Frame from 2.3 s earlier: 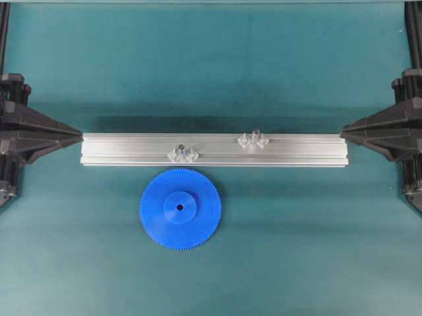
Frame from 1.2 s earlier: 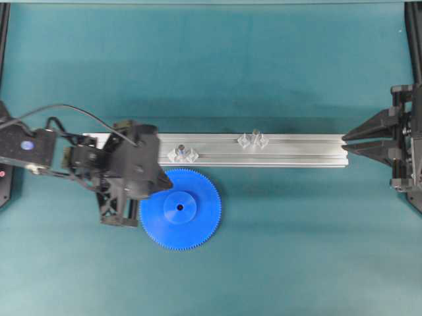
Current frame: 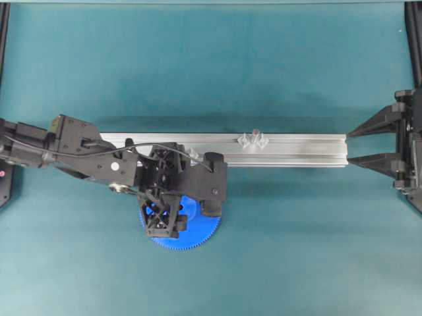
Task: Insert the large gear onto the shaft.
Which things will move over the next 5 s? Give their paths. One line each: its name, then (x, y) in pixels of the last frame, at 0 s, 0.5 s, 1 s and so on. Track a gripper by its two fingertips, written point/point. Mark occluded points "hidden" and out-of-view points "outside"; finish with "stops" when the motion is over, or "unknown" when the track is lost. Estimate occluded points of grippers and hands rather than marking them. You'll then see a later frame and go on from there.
large blue gear: (180, 209) (180, 209) (180, 209) (180, 209) (181, 209) (186, 211) (201, 206) (226, 191) (240, 170) (254, 149) (262, 135)
robot's left gripper: (194, 181)/(190, 224) (191, 183)/(190, 225) (188, 192)/(187, 234) (187, 192)/(186, 234) (189, 195)/(187, 231) (193, 195)/(190, 231) (210, 195)/(206, 233) (240, 166)/(234, 205) (264, 132)/(257, 173) (272, 118)/(263, 159) (280, 104)/(271, 146)
robot's right gripper: (350, 163)/(351, 132) (352, 163)/(353, 131) (352, 165)/(353, 134) (355, 167)/(355, 135) (355, 168)/(355, 136) (356, 168)/(355, 136) stops

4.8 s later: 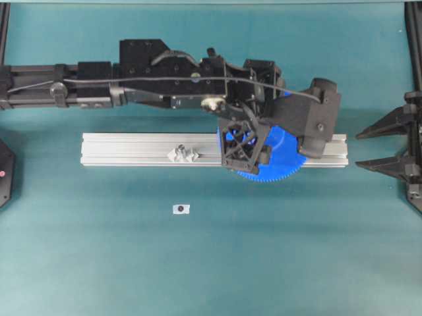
large blue gear: (263, 136) (260, 135) (258, 133) (257, 132) (257, 130) (257, 129) (257, 129) (254, 138) stops
robot's left gripper: (280, 113)/(271, 154) (278, 112)/(270, 151) (275, 119)/(267, 156) (271, 107)/(264, 144) (268, 107)/(261, 144) (268, 107)/(262, 144) (276, 103)/(271, 145) (274, 101)/(270, 143) (261, 77)/(257, 125) (217, 74)/(217, 123) (162, 84)/(162, 133)
robot's right gripper: (358, 167)/(358, 134) (358, 167)/(358, 134) (358, 166)/(358, 134) (358, 166)/(358, 134) (358, 166)/(358, 133) (358, 165)/(358, 133) (358, 165)/(358, 133) (359, 165)/(358, 133) (362, 163)/(362, 131) (362, 152)/(365, 120) (364, 150)/(367, 118)

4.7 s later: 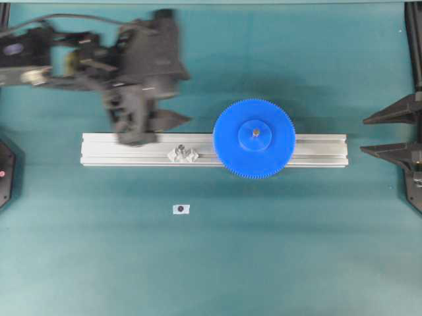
robot's left gripper: (190, 74)/(190, 124) (149, 89)/(149, 137) (110, 94)/(111, 143) (67, 99)/(69, 146) (64, 112)/(65, 156) (64, 122)/(64, 164) (65, 129)/(65, 170) stops
robot's right gripper: (363, 151)/(365, 119) (363, 150)/(366, 118) (359, 149)/(361, 118) (358, 153)/(361, 122) (359, 155)/(361, 126) (358, 159)/(361, 130) stops

